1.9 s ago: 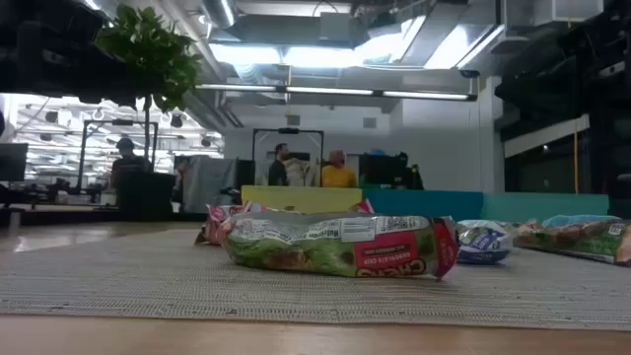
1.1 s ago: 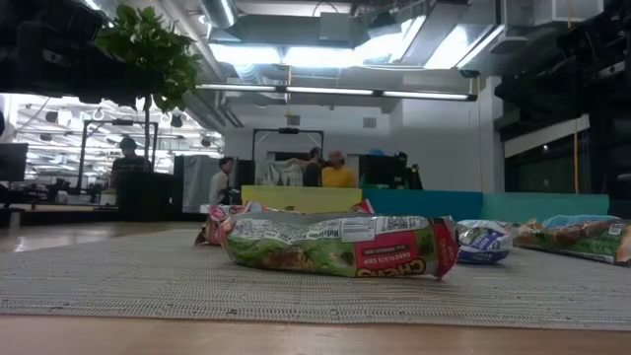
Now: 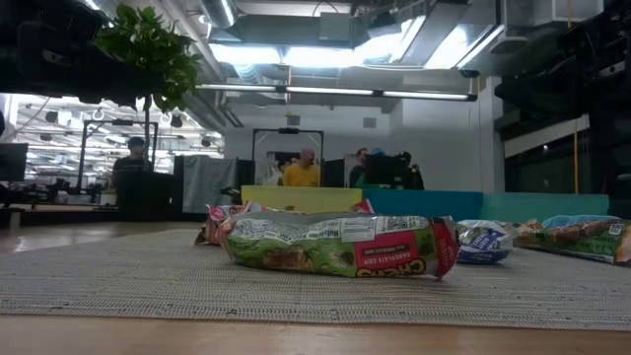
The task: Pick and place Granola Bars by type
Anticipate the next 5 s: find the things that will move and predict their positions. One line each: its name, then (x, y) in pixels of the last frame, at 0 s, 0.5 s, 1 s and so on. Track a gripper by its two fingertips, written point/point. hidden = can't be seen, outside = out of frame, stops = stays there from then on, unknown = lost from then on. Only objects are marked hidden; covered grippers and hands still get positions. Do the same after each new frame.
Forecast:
robot's left gripper: (165, 81)/(165, 81) (165, 81)/(165, 81) (168, 73)/(168, 73) (175, 88)/(174, 88) (218, 94)/(217, 90) (277, 119)/(271, 113) (287, 168)/(281, 168) (275, 216)/(261, 219) (288, 199)/(268, 196) (269, 200)/(256, 207) (257, 218)/(245, 226)

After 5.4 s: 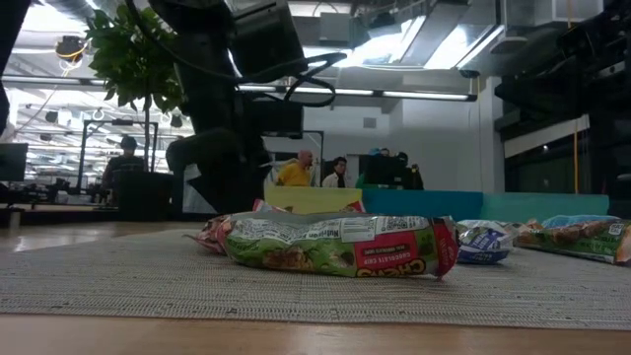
small pink and white granola bar: (250, 224) (257, 207) (264, 191) (271, 155) (276, 107) (282, 58) (295, 76) (304, 119) (313, 162) hidden hidden
robot's left gripper: (257, 235)/(245, 244) (252, 236)/(249, 239) (259, 203)/(257, 205) (296, 127)/(294, 127) (292, 28)/(293, 26) (285, 49)/(286, 48) (302, 87)/(303, 86) (315, 135)/(316, 135) (316, 168)/(317, 168) (311, 206)/(312, 207) (313, 212)/(314, 212)

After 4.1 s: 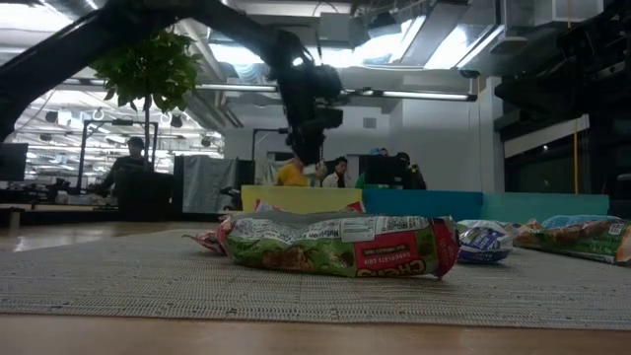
robot's left gripper: (315, 177)/(317, 176) (311, 209)/(312, 210) (313, 212)/(314, 212) (302, 208)/(303, 207) (313, 151)/(314, 149) (326, 85)/(325, 80) (315, 62)/(311, 55) (269, 117)/(260, 110) (302, 148)/(283, 144) (342, 136)/(319, 135) (351, 190)/(323, 195)

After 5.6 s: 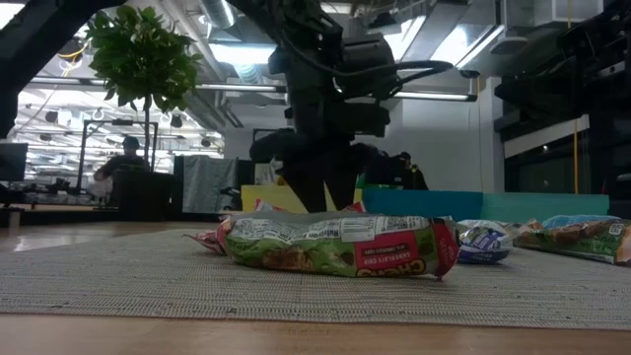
silver and purple granola bar: hidden hidden (330, 203) (347, 177) (365, 104) (362, 37) (361, 25) (365, 25) (377, 34) (389, 74) (400, 121)
robot's left gripper: (344, 221)/(323, 224) (336, 229)/(325, 230) (328, 223)/(327, 223) (348, 179)/(348, 179) (368, 107)/(367, 107) outside outside (372, 23)/(372, 23) (382, 39)/(382, 39) (391, 83)/(391, 83) (406, 128)/(406, 128)

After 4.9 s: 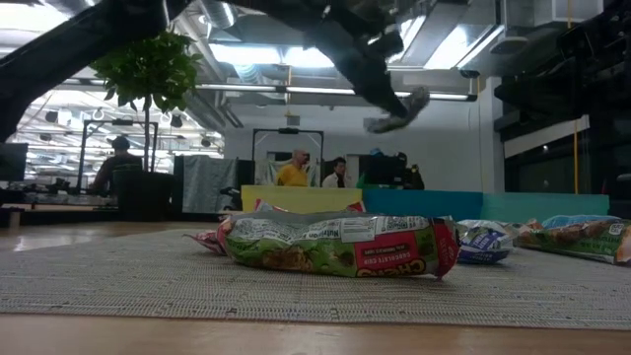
silver and purple granola bar: (399, 114) (403, 150) (405, 171) hidden hidden hidden hidden hidden hidden hidden hidden
robot's left gripper: (405, 117)/(405, 117) (409, 149)/(409, 149) (407, 195)/(407, 195) (406, 201)/(405, 201) (395, 191)/(394, 191) (378, 138)/(376, 135) (326, 98)/(322, 89) (317, 31)/(311, 18) (259, 22)/(254, 10) (224, 102)/(218, 93) (247, 139)/(241, 130)

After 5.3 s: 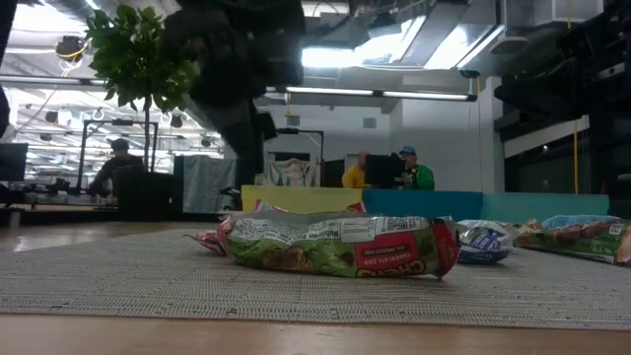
blue granola bar with red ends: (246, 236) (247, 234) (248, 232) (258, 193) (270, 144) (276, 93) (278, 68) (280, 62) (295, 51) (314, 39) (332, 26)
robot's left gripper: (255, 175)/(245, 162) (265, 211)/(244, 193) (273, 241)/(253, 230) (272, 241)/(264, 238) (269, 186)/(268, 186) (288, 93)/(287, 91) (293, 80)/(292, 78) (295, 75)/(294, 74) (302, 69)/(301, 68) (333, 47)/(332, 47) (347, 29)/(346, 29)
robot's right gripper: (498, 96)/(496, 97) (498, 96)/(496, 97) (498, 97)/(496, 98) (498, 96)/(496, 98) (498, 96)/(496, 97) (498, 96)/(496, 97) (498, 95)/(496, 96) (498, 79)/(496, 81) (499, 55)/(495, 60) (497, 41)/(480, 78) (457, 21)/(442, 63)

